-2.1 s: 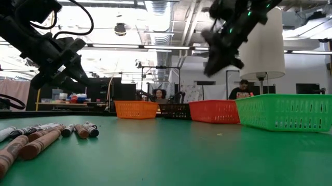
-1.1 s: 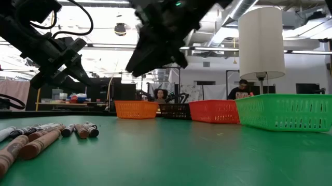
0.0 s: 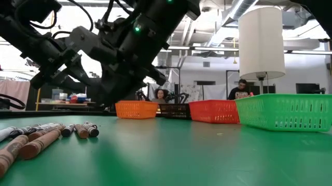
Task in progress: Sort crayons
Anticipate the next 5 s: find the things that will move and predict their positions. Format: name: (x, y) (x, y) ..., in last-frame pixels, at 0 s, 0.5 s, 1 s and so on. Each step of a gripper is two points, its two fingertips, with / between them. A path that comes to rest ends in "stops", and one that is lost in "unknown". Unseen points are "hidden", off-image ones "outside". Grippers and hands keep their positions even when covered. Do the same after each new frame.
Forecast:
black crayon: (90, 126) (90, 126) (97, 126) (114, 126) (118, 126) (120, 121) (126, 100) (134, 89) (138, 85) (139, 86) (139, 97)
robot's right gripper: (99, 101)/(105, 102) (93, 94)/(100, 95) (89, 115)/(96, 115) (104, 124)/(111, 123) (116, 130)/(117, 130) (116, 122)/(116, 122) (123, 94)/(123, 94) (136, 88)/(136, 88) (135, 75)/(135, 75) (140, 82)/(140, 82) (136, 98)/(136, 98)

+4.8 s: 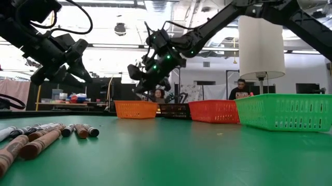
black crayon: (138, 94) (140, 102) (140, 103) hidden hidden hidden hidden hidden hidden hidden hidden
black crayon: (90, 130) (90, 130) (90, 130) (90, 130) (90, 130) (90, 130) (90, 130) (90, 130) (90, 130) (90, 130) (105, 129)
brown crayon: (81, 131) (81, 131) (81, 131) (81, 131) (81, 131) (81, 131) (81, 131) (81, 131) (81, 131) (81, 131) (100, 130)
robot's right gripper: (137, 90)/(137, 90) (139, 99)/(139, 99) (138, 98)/(139, 99) (137, 98)/(139, 99) (136, 98)/(139, 99) (132, 95)/(138, 97) (117, 90)/(122, 91) (93, 76)/(104, 79) (87, 99)/(101, 99) (89, 112)/(102, 111) (82, 127)/(96, 125)

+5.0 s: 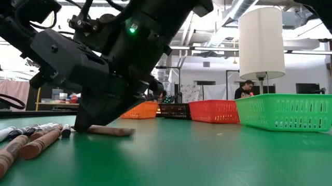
black crayon: (105, 129) (128, 128) (154, 126) (174, 124) (184, 123) (184, 123) (181, 124) (178, 126) stops
brown crayon: (100, 130) (119, 128) (151, 126) (172, 124) (183, 123) (182, 123) (178, 125) (172, 128) (167, 130) (164, 131) (164, 131)
robot's right gripper: (82, 127)/(96, 125) (106, 125)/(117, 122) (143, 99)/(149, 96) (174, 114)/(177, 112) (181, 126)/(184, 123) (178, 123)/(181, 121) (168, 103)/(171, 102) (171, 111)/(174, 110) (173, 129)/(176, 127) stops

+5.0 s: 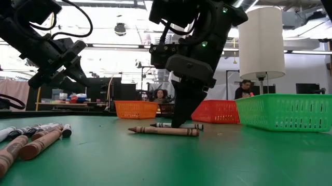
black crayon: (177, 126) (161, 113) (144, 84) (142, 76) (140, 69) (139, 83) (139, 97) hidden hidden hidden hidden
robot's right gripper: (175, 128)/(175, 128) (158, 112)/(158, 112) (139, 85)/(139, 85) (133, 68)/(133, 68) (139, 66)/(139, 66) (135, 82)/(135, 82) (135, 96)/(135, 96) (137, 102)/(137, 102) (136, 101)/(138, 102) (136, 67)/(138, 68) (144, 22)/(146, 26)

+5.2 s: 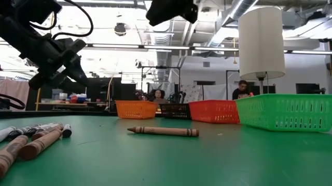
brown crayon: (164, 131) (164, 131) (164, 131) (164, 131) (165, 131) (166, 132) (168, 132) (169, 132) (167, 118) (163, 71) (167, 62)
robot's right gripper: (149, 22)/(151, 26) (168, 94)/(170, 94) (171, 127)/(172, 125) (154, 108)/(156, 108) (152, 111)/(153, 110) (150, 127)/(152, 126) (153, 129)/(154, 128) (161, 157)/(162, 156) (161, 145)/(161, 145) (151, 72)/(151, 72) (160, 56)/(160, 56)

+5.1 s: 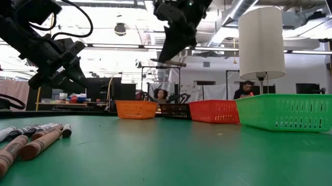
brown crayon: (169, 63) (173, 71) (177, 84) (181, 97) (184, 107) hidden hidden hidden hidden hidden hidden
robot's left gripper: (81, 92)/(89, 87) (82, 91)/(90, 86) (82, 87)/(90, 83) (82, 87)/(90, 83) (82, 86)/(91, 82) (83, 86)/(91, 82) (83, 87)/(91, 82) (84, 86)/(92, 82) (90, 83)/(97, 78) (98, 76)/(104, 67) (98, 75)/(103, 66)
robot's right gripper: (162, 60)/(162, 60) (170, 70)/(170, 70) (178, 75)/(178, 75) (181, 104)/(181, 104) (183, 108)/(183, 108) (181, 108)/(183, 108) (179, 103)/(180, 103) (174, 82)/(175, 82) (159, 55)/(160, 56) outside outside

